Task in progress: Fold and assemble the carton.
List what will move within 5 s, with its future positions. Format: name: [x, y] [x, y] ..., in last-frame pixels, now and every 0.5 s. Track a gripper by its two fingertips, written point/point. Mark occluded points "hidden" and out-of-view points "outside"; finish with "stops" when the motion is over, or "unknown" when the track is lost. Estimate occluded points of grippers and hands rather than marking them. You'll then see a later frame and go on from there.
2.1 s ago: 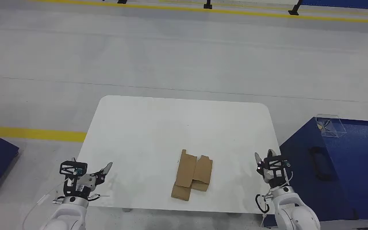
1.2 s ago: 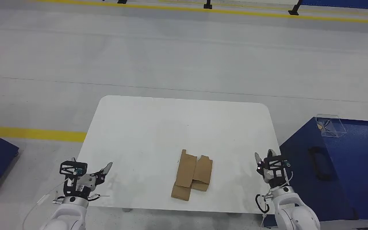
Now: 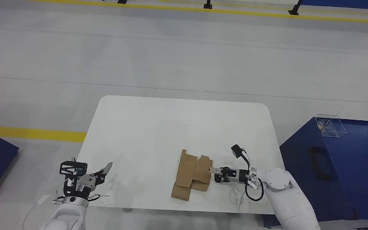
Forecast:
brown cardboard carton: [192, 174] [191, 174] [188, 167] [181, 147] [182, 146] [182, 146] [187, 146] [201, 140] [186, 118] [200, 109] [201, 133]
robot's right gripper: [210, 169]/[215, 176] [201, 170]/[210, 176] [200, 169]/[200, 169] [192, 145]/[192, 145] [199, 147]/[199, 147] [199, 147]/[199, 147] [199, 147]/[199, 147] [223, 131]/[222, 131] [188, 135]/[188, 135] [209, 118]/[209, 118] [219, 128]/[219, 128]

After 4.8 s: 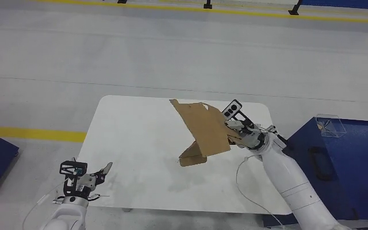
brown cardboard carton: [205, 131] [196, 136] [203, 122] [238, 108] [227, 121] [204, 146] [220, 139] [222, 132] [216, 141] [228, 115] [223, 106]
robot's right gripper: [225, 125]/[224, 125] [214, 138]/[214, 138] [219, 127]/[219, 127] [250, 123]/[250, 122] [240, 133]/[240, 132] [216, 149]/[216, 149] [246, 165]/[247, 164] [241, 149]/[241, 149] [239, 153]/[239, 153] [294, 104]/[293, 104] [207, 139]/[207, 139]

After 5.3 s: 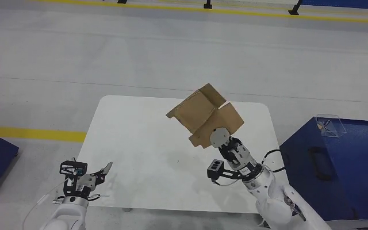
brown cardboard carton: [205, 116] [262, 110] [231, 150] [191, 165] [176, 178] [167, 192] [165, 195] [173, 185] [181, 175] [192, 169] [191, 165]
robot's left gripper: [75, 159]/[112, 164] [75, 159]/[112, 164] [75, 159]/[112, 164] [75, 159]/[112, 164] [119, 177]/[119, 167] [143, 194]/[136, 189] [151, 194]/[151, 194] [151, 194]/[151, 194] [159, 176]/[159, 176] [187, 171]/[186, 171] [178, 161]/[177, 161]
robot's right gripper: [214, 129]/[214, 129] [313, 109]/[312, 109] [227, 164]/[226, 164] [216, 165]/[216, 165] [189, 183]/[189, 183] [182, 190]/[182, 190] [177, 196]/[177, 196] [187, 198]/[174, 195] [214, 191]/[193, 173] [212, 193]/[194, 172] [198, 191]/[192, 183]

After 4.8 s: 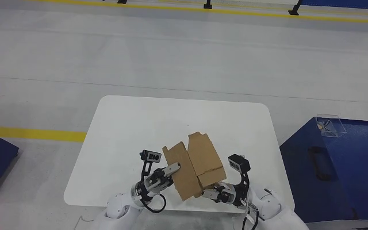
brown cardboard carton: [194, 166] [187, 164] [184, 157] [191, 168] [191, 166] [184, 175] [182, 175] [187, 173] [191, 171] [192, 174] [193, 176]
robot's left gripper: [181, 164]/[180, 164] [172, 158]/[172, 158] [158, 152]/[128, 149] [144, 145]/[108, 148] [136, 137]/[103, 145] [161, 147]/[142, 156] [181, 156]/[168, 163] [186, 159]/[175, 163] [187, 155]/[176, 160] [183, 149]/[172, 160] [160, 158]/[175, 176]
robot's right gripper: [205, 195]/[191, 178] [195, 185]/[195, 185] [198, 173]/[198, 173] [198, 174]/[198, 174] [197, 173]/[197, 173] [193, 190]/[193, 190] [196, 193]/[196, 193] [201, 184]/[201, 184] stops

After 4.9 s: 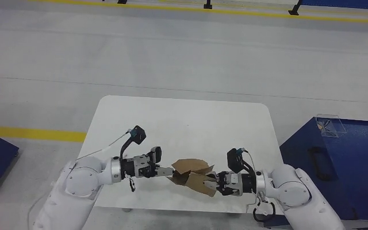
brown cardboard carton: [193, 175] [192, 180] [190, 182] [186, 181] [183, 180] [181, 170] [181, 155] [183, 147] [191, 154] stops
robot's left gripper: [163, 153]/[173, 172] [158, 165]/[177, 178] [162, 169]/[182, 181] [171, 171]/[182, 178] [178, 174]/[179, 174] [179, 171]/[179, 171] [181, 159]/[181, 159] [187, 158]/[187, 157] [193, 165]/[193, 165] stops
robot's right gripper: [203, 183]/[203, 182] [200, 185]/[200, 184] [198, 187]/[198, 186] [197, 188]/[197, 187] [199, 183]/[199, 180] [218, 173]/[221, 151] [231, 170]/[235, 149] [224, 156]/[239, 139] [216, 158]/[232, 141] [200, 173]/[215, 156] [210, 160]/[224, 146]

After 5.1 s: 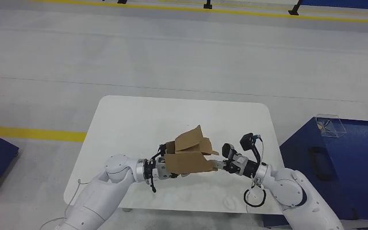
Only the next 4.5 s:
brown cardboard carton: [190, 154] [187, 150] [188, 151] [193, 159] [194, 161] [188, 154] [187, 154] [188, 155] [191, 157] [194, 162]
robot's left gripper: [193, 165]/[193, 165] [190, 160]/[190, 160] [191, 162]/[191, 162] [193, 163]/[193, 163] [193, 165]/[193, 164] [193, 167]/[193, 167] [192, 166]/[192, 165] [192, 164]/[192, 164] [196, 171]/[196, 171] [196, 173]/[196, 172]
robot's right gripper: [210, 163]/[223, 147] [210, 166]/[225, 147] [210, 162]/[227, 144] [204, 167]/[222, 147] [202, 167]/[221, 146] [209, 161]/[227, 145] [207, 166]/[224, 148] [202, 166]/[220, 147] [209, 159]/[228, 144] [207, 157]/[226, 143]

